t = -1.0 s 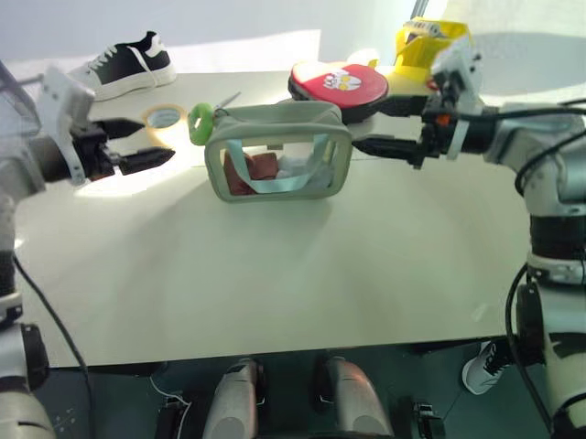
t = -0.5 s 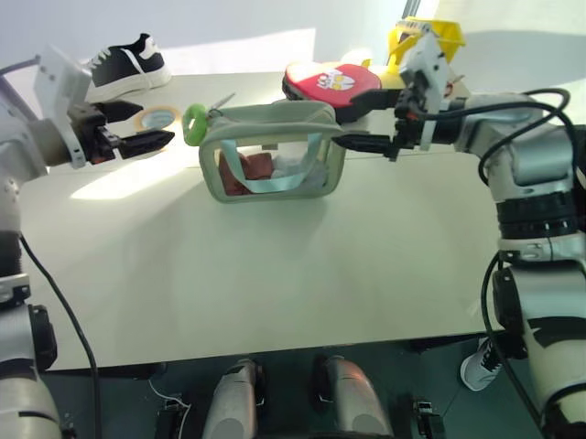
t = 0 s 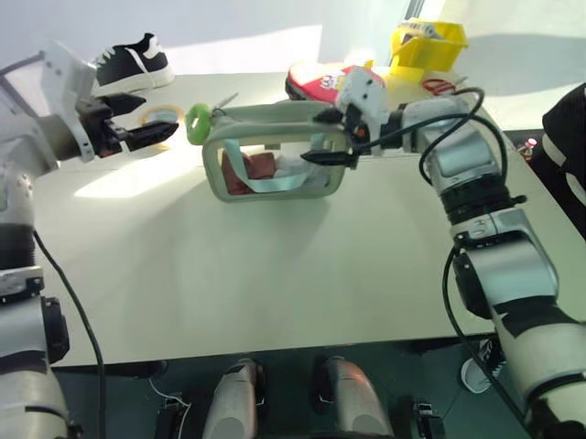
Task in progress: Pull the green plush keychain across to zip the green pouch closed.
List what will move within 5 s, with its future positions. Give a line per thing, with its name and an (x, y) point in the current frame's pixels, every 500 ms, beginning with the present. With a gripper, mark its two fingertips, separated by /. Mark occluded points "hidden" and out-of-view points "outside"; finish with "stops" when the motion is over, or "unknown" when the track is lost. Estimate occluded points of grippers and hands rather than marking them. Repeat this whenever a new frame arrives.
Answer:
green plush keychain: (198, 124) (199, 124) (202, 124) (203, 123) (208, 107) (213, 91) (245, 101) (250, 106) (256, 110) (259, 111) (261, 113)
left gripper: (179, 124)/(146, 100) (185, 114)/(163, 93) (192, 99)/(185, 86) (194, 95)/(197, 89) (201, 90)/(202, 84) (209, 85)/(208, 80) (239, 101)/(236, 97) (231, 123)/(228, 118) (223, 144)/(220, 139) (223, 149)/(220, 144) (225, 150)/(222, 146)
right gripper: (300, 155)/(312, 118) (303, 151)/(309, 130) (302, 149)/(308, 134) (302, 146)/(308, 137) (303, 146)/(308, 137) (304, 146)/(309, 137) (304, 146)/(309, 137) (303, 146)/(309, 137) (302, 146)/(308, 137) (292, 139)/(297, 131) (274, 128)/(278, 121)

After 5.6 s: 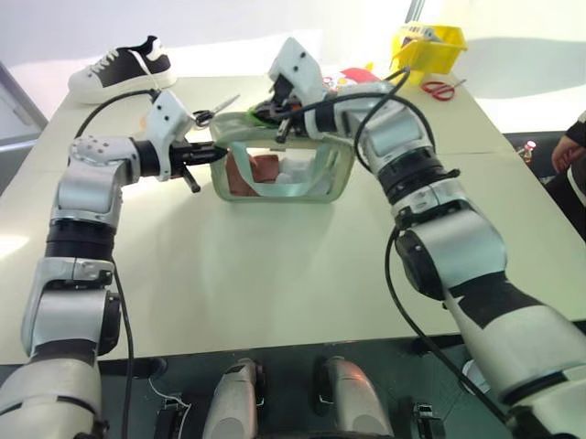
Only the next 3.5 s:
green plush keychain: (265, 114) (277, 111) (275, 116) (272, 122) (280, 117) hidden hidden hidden
right gripper: (253, 114)/(256, 109) (264, 121)/(272, 104) (262, 145)/(272, 113) (259, 168)/(273, 122) (280, 130)/(285, 120) (309, 144)/(315, 137) (331, 181)/(337, 173) (342, 193)/(348, 185)

